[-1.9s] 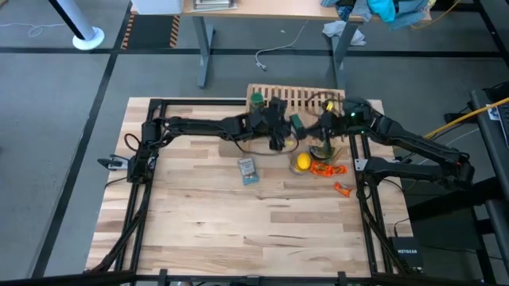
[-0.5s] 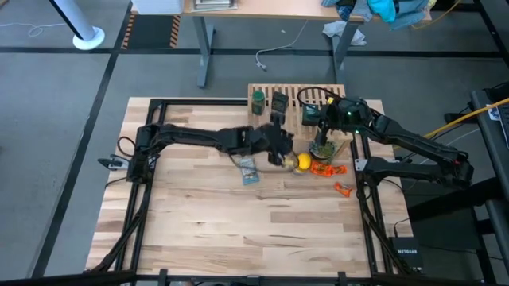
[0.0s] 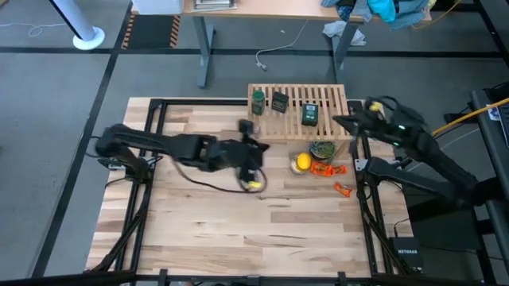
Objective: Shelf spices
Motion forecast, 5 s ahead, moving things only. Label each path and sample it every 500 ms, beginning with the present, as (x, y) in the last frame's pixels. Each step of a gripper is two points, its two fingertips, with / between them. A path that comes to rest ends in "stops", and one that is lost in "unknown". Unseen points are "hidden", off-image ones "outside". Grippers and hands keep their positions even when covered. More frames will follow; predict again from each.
robot's left gripper: (270, 143)/(270, 143) (224, 153)/(224, 153) (201, 159)/(201, 159) (207, 177)/(207, 177) (218, 190)/(218, 190) (224, 179)/(224, 179) (226, 164)/(226, 164) stops
robot's right gripper: (331, 117)/(331, 117) (353, 138)/(353, 138) (353, 146)/(353, 146) (355, 145)/(355, 145) (355, 146)/(355, 146) (345, 149)/(345, 149) (326, 136)/(326, 136) (311, 126)/(311, 126) (309, 122)/(309, 121) (316, 108)/(316, 108) (306, 103)/(306, 103)

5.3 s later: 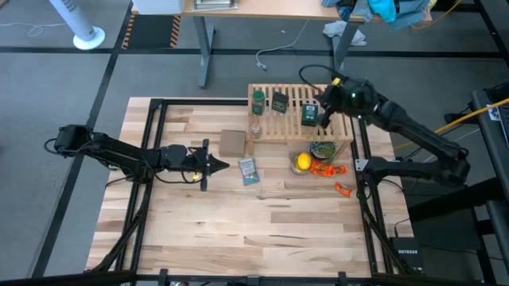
dark green spice tin: (310, 114) (310, 114) (310, 114) (309, 114) (309, 114) (309, 111) (308, 109) (309, 108) (309, 108) (307, 106) (304, 103)
robot's right gripper: (314, 97)/(314, 97) (310, 106)/(310, 106) (311, 101)/(311, 101) (312, 101)/(312, 101) (312, 102)/(312, 102) (312, 102)/(312, 101) (308, 100)/(308, 100) (309, 100)/(309, 100) (309, 99)/(309, 99) (305, 99)/(305, 99) (302, 101)/(302, 100)

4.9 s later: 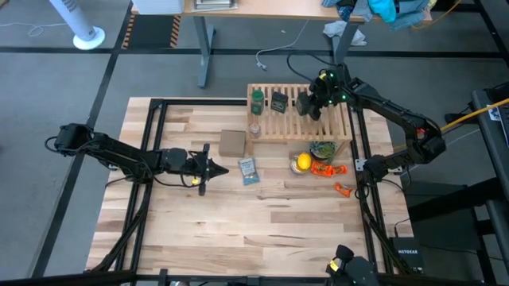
robot's left gripper: (229, 172)/(229, 172) (229, 174)/(229, 174) (229, 172)/(229, 172) (224, 164)/(224, 164) (207, 162)/(207, 162) (206, 173)/(206, 173) stops
robot's right gripper: (303, 101)/(303, 101) (305, 96)/(305, 95) (316, 89)/(316, 89) (328, 115)/(328, 115) (343, 145)/(343, 145) (350, 156)/(350, 155) (352, 152)/(352, 152) (360, 139)/(360, 139) (347, 136)/(347, 136) (331, 148)/(331, 148) (318, 168)/(318, 168)

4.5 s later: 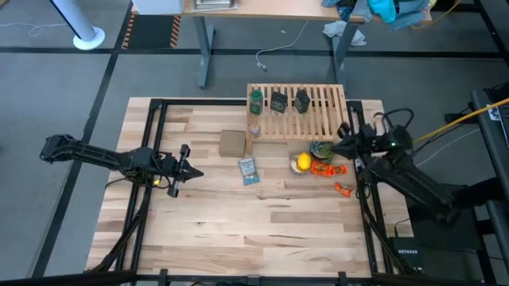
robot's right gripper: (331, 148)/(331, 148) (318, 168)/(318, 168) (313, 173)/(313, 173) (311, 173)/(311, 173) (309, 166)/(309, 166) (309, 166)/(309, 165) (309, 166)/(309, 165) (315, 161)/(315, 160) stops

